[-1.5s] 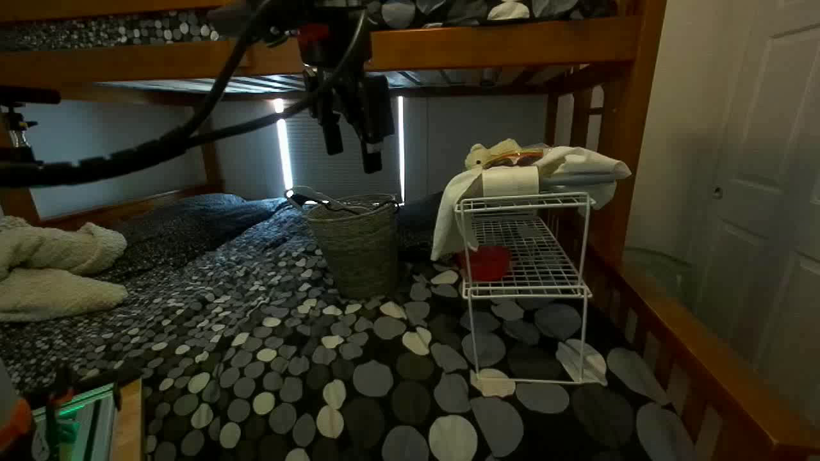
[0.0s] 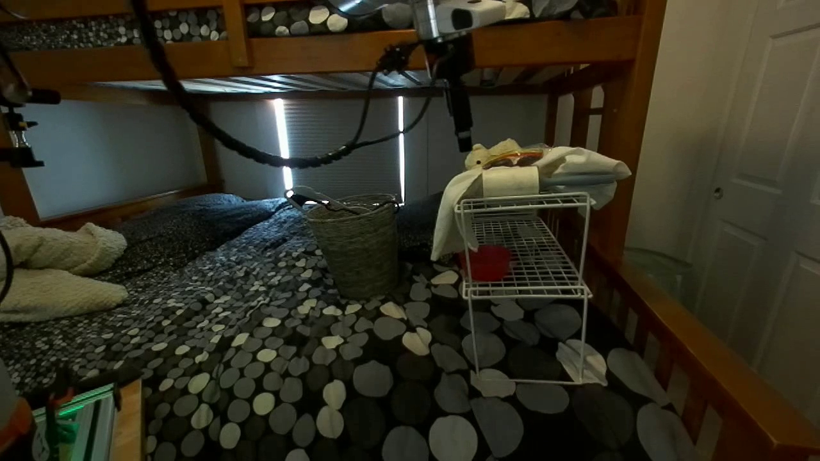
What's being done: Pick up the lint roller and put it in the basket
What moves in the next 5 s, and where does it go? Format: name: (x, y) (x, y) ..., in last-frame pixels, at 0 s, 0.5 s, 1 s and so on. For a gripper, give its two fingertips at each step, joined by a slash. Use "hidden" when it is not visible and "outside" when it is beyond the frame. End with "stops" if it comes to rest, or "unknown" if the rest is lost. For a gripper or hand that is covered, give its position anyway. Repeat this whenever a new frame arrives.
white lint roller with blue handle: (541, 182) (541, 182) (541, 182) (541, 182) (541, 182) (541, 182) (541, 180) (535, 148) (503, 112) (455, 110) (424, 123)
gripper: (466, 151)/(461, 136) (507, 153)/(499, 139) (531, 157)/(518, 142) (558, 177)/(544, 162) (565, 187)/(559, 178) (561, 186)/(552, 174) (560, 191)/(555, 185) (549, 168)/(545, 163) (536, 103)/(530, 101) (472, 116)/(466, 112) (455, 117)/(449, 112)

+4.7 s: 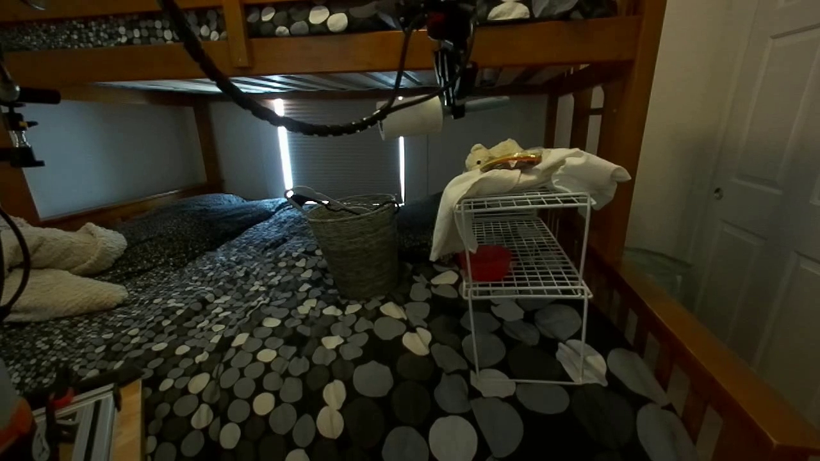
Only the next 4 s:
white lint roller with blue handle: (438, 114) (417, 127) (356, 164) (303, 179) (328, 169) (341, 158) (359, 156) (373, 183) hidden
gripper: (459, 118)/(454, 113) (443, 126)/(437, 121) (380, 165)/(374, 160) (319, 173)/(312, 169) (348, 160)/(341, 156) (355, 132)/(349, 129) (372, 146)/(366, 145) (386, 161)/(371, 157) (398, 143)/(374, 137)

